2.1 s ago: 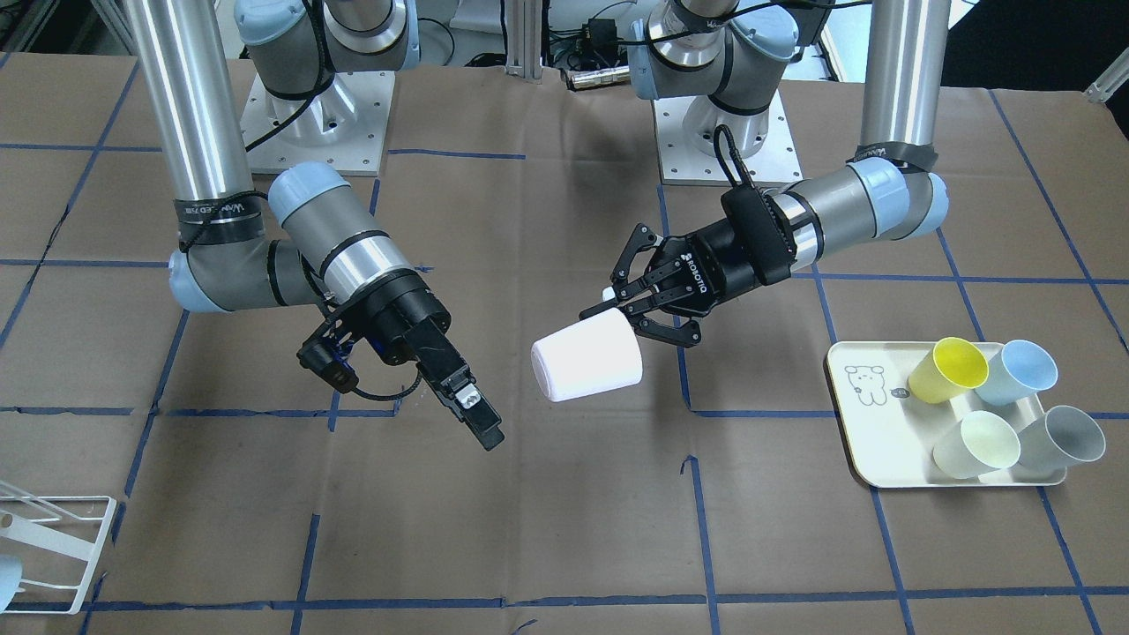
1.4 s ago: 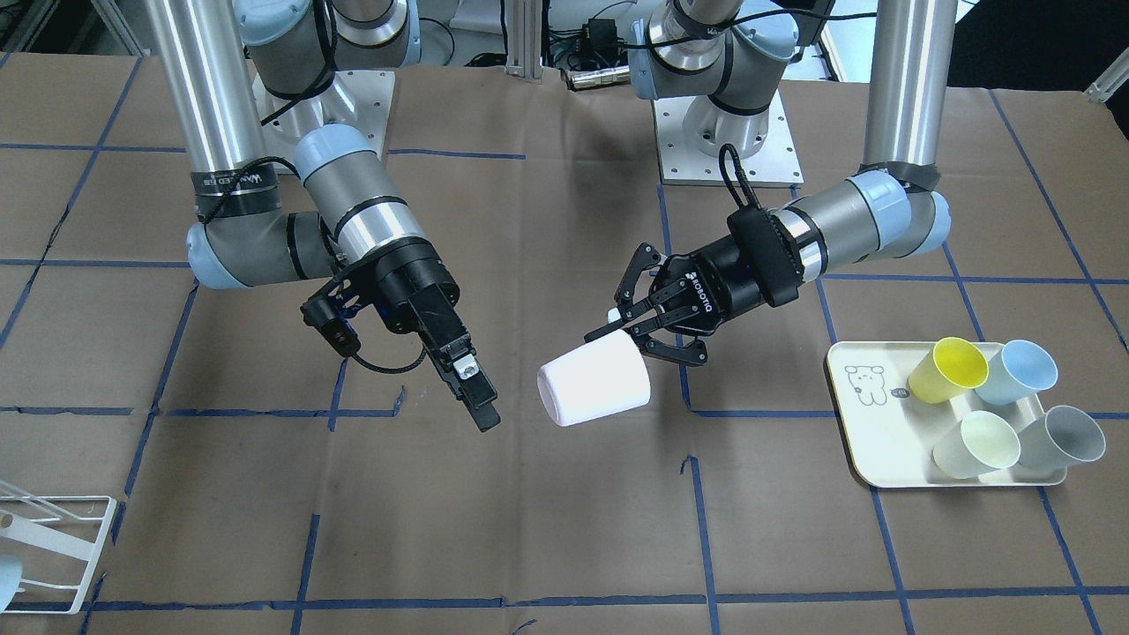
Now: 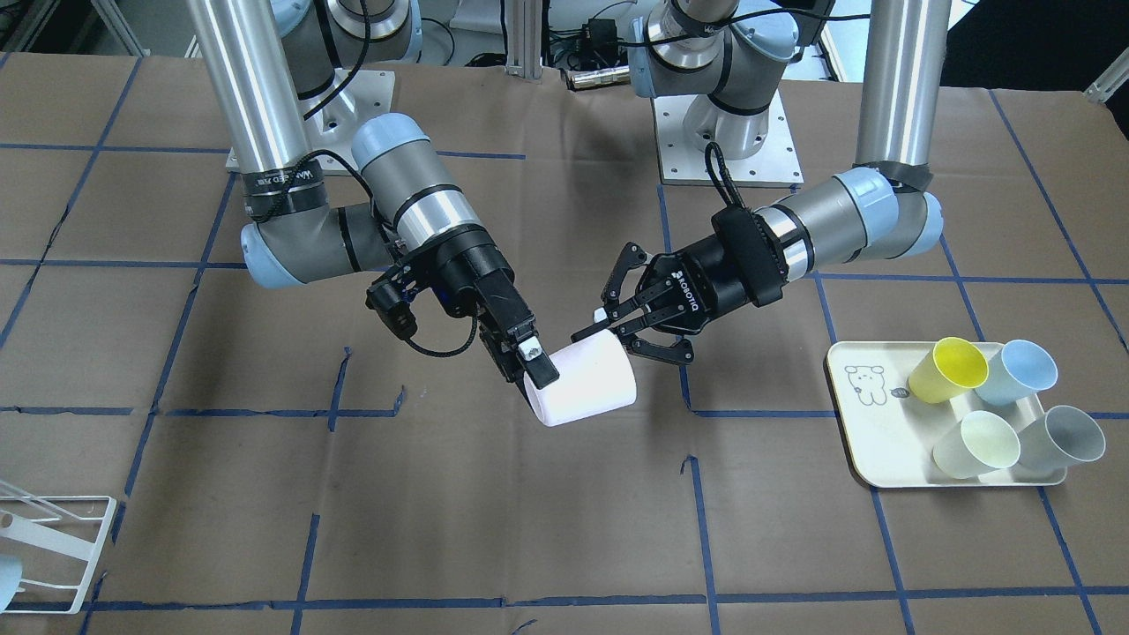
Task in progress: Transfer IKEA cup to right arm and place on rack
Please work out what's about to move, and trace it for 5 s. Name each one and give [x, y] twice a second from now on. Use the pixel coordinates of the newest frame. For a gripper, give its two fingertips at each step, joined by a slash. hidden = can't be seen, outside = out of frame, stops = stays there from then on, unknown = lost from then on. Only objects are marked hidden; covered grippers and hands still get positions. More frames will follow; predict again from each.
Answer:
white plastic cup: [580, 379] [580, 379] [579, 379] [579, 379] [579, 378] [581, 375] [560, 385] [521, 404] [447, 438] [346, 482] [189, 513]
robot's left gripper: [574, 346]/[572, 342] [573, 345]/[571, 342] [573, 344]/[571, 341] [573, 343]/[571, 339] [573, 342]/[571, 339] [579, 352]/[567, 326] [619, 379]/[579, 298] [691, 418]/[639, 341] [756, 472]/[694, 414] [799, 505]/[734, 471] [800, 485]/[731, 469]
robot's right gripper: [548, 385]/[544, 408] [558, 389]/[553, 409] [574, 385]/[567, 407] [574, 388]/[566, 409] [573, 398]/[568, 414] [574, 397]/[569, 413] [576, 396]/[571, 411] [541, 413]/[540, 432] [437, 456]/[437, 479] [357, 489]/[325, 521] [221, 540]/[158, 564]

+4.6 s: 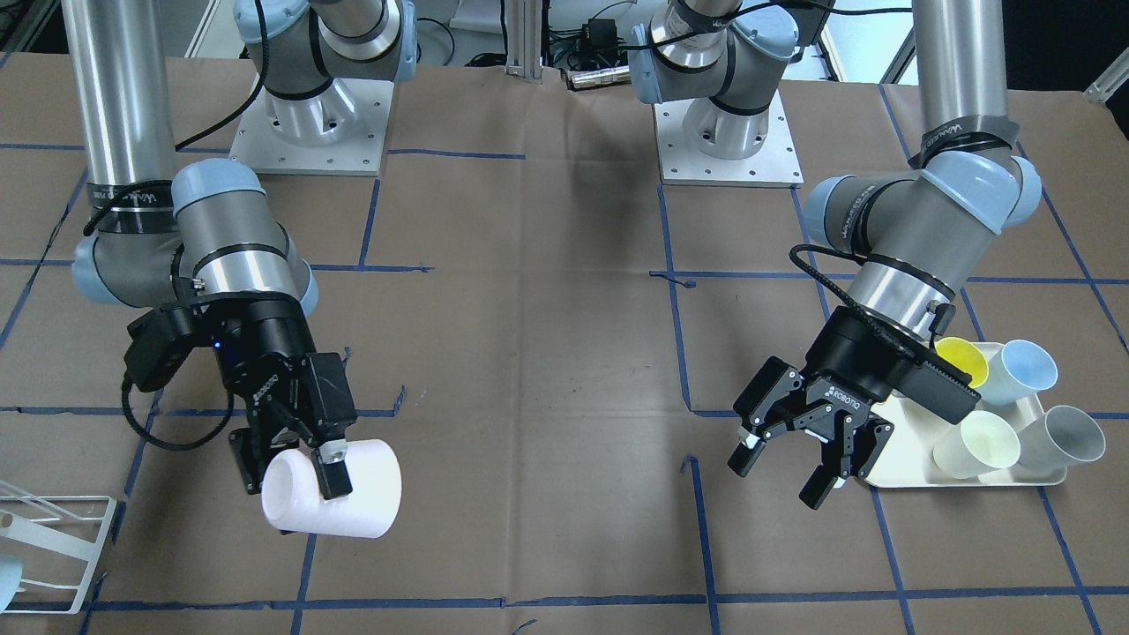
white plastic cup: [332, 489] [165, 517] [46, 538] hidden hidden hidden hidden hidden hidden hidden hidden
robot's left gripper: [801, 504]/[736, 473] [798, 481]/[728, 468] [800, 448]/[725, 448] [834, 387]/[755, 395] [829, 309]/[747, 315] [814, 268]/[731, 272] [815, 262]/[733, 266] [818, 259]/[736, 261] [820, 259]/[738, 260] [826, 254]/[743, 256] [827, 252]/[744, 254]
robot's right gripper: [343, 496]/[307, 527] [196, 544]/[129, 567] outside outside outside outside outside outside outside outside outside

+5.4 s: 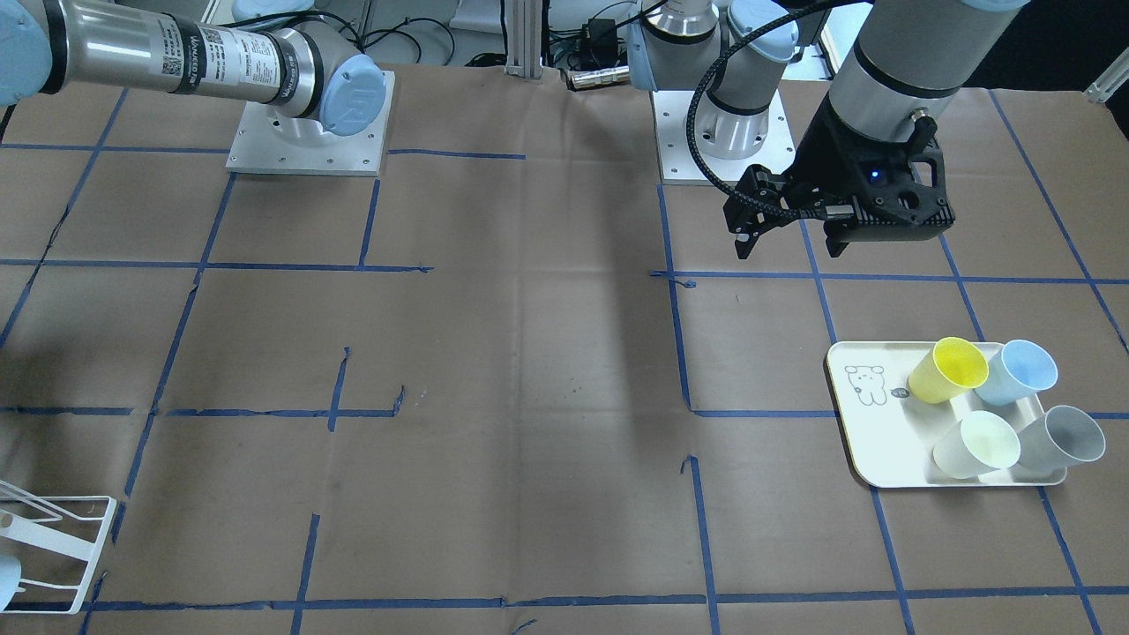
robot's right gripper: outside outside outside outside outside outside [153, 276]/[61, 295] [272, 184]/[180, 213] [342, 183]/[252, 205] [340, 202]/[248, 213] [340, 205]/[250, 210]

